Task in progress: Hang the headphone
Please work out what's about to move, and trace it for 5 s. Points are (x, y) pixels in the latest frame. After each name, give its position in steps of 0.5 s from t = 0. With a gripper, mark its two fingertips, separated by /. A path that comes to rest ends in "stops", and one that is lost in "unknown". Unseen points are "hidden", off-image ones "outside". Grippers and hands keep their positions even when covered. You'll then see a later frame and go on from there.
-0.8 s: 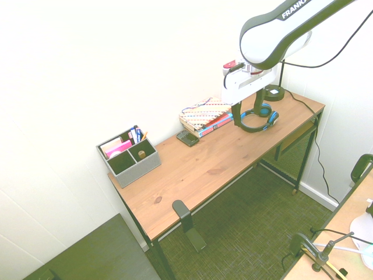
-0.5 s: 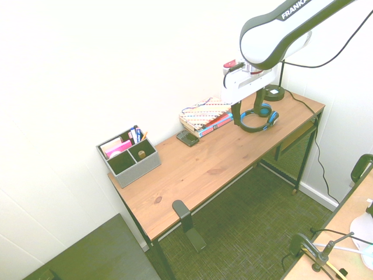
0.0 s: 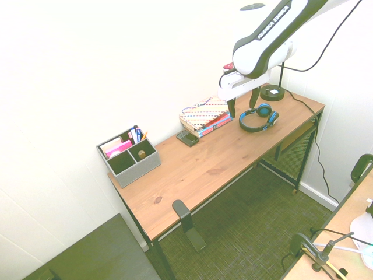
black and blue headphones: (259, 118) (259, 118) (259, 118) (259, 118) (260, 119) (270, 119) (280, 120) (277, 135) (257, 190) (234, 230) (213, 235)
robot gripper: (233, 118)/(252, 108) (234, 127)/(251, 119) (234, 130)/(248, 123) (236, 131)/(246, 126) (241, 129)/(244, 128) (250, 129)/(254, 126) (259, 128)/(264, 125) (253, 143)/(258, 140) (233, 199)/(238, 196) (210, 239)/(215, 236) (190, 244)/(195, 241)

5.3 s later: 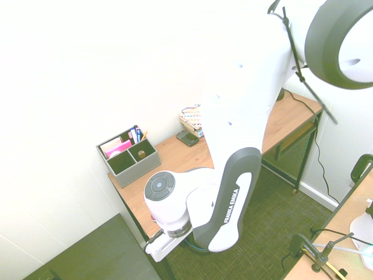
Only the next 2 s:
black and blue headphones: (204, 235) hidden hidden hidden (196, 244)
robot gripper: (182, 242)/(187, 239) (184, 244)/(192, 238) (185, 247)/(198, 238) (185, 225)/(204, 208) (185, 212)/(207, 190)

